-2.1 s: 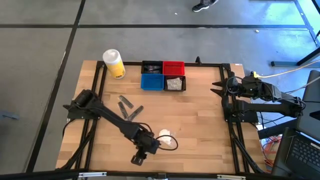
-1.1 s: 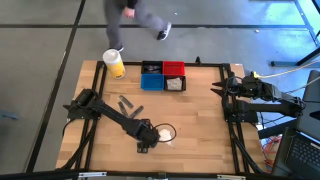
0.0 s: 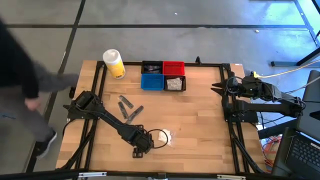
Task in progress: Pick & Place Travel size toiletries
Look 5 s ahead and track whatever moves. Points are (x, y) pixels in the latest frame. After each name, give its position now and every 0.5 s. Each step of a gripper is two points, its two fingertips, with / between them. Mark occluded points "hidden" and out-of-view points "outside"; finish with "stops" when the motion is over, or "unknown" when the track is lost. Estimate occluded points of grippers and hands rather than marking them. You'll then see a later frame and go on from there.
robot's left gripper: (141, 139)/(141, 148) (142, 139)/(141, 146) (140, 139)/(140, 145) (140, 138)/(140, 143) (143, 136)/(142, 144) (143, 138)/(141, 145) (142, 138)/(141, 143) (142, 138)/(141, 143) (143, 136)/(142, 140) (152, 111)/(151, 116) (156, 77)/(156, 82)

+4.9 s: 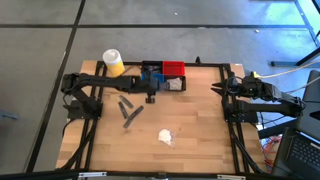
small dark toiletry packet: hidden hidden (157, 62) (155, 67) stops
robot's left gripper: (157, 85)/(158, 89) (152, 64)/(153, 68) (150, 63)/(151, 67) (150, 69)/(151, 72) (146, 66)/(148, 71) (146, 69)/(148, 74) (142, 94)/(144, 99) (142, 101)/(144, 107) (144, 105)/(146, 111) (142, 103)/(144, 107) (139, 107)/(142, 110)

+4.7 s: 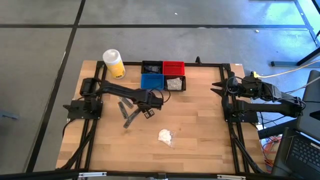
wrapped black comb: (135, 112) (135, 112) (135, 112) (134, 112) (133, 111) (134, 106) (140, 97) (147, 87) (151, 80) hidden hidden
robot's left gripper: (142, 103)/(144, 107) (139, 108)/(142, 112) (139, 109)/(141, 112) (139, 109)/(140, 111) (138, 109)/(139, 110) (139, 105)/(139, 106) (150, 93)/(150, 93) (161, 76)/(161, 76) (160, 73)/(160, 73) (159, 77)/(159, 77) (157, 81)/(157, 81)

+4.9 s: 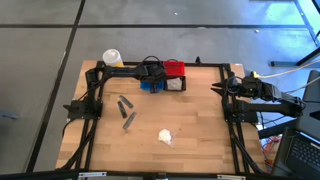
robot's left gripper: (157, 81)/(157, 81) (157, 77)/(158, 80) (159, 78)/(158, 82) (157, 74)/(157, 78) (145, 95)/(146, 99) (134, 111)/(137, 115) (132, 109)/(136, 113) (129, 111)/(134, 116) (131, 114)/(136, 118) stops

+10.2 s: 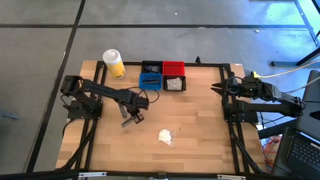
wrapped black comb: (130, 120) (139, 106) (149, 91) (152, 83) (151, 79) (150, 79) (149, 80) stops
robot's left gripper: (135, 114)/(135, 114) (145, 103)/(145, 103) (151, 89)/(151, 89) (153, 79)/(153, 79) (152, 71)/(152, 71) (146, 72)/(146, 72) (146, 76)/(146, 76) (142, 76)/(142, 77) (139, 77)/(140, 82) (141, 87)/(141, 92) (142, 87)/(142, 91)

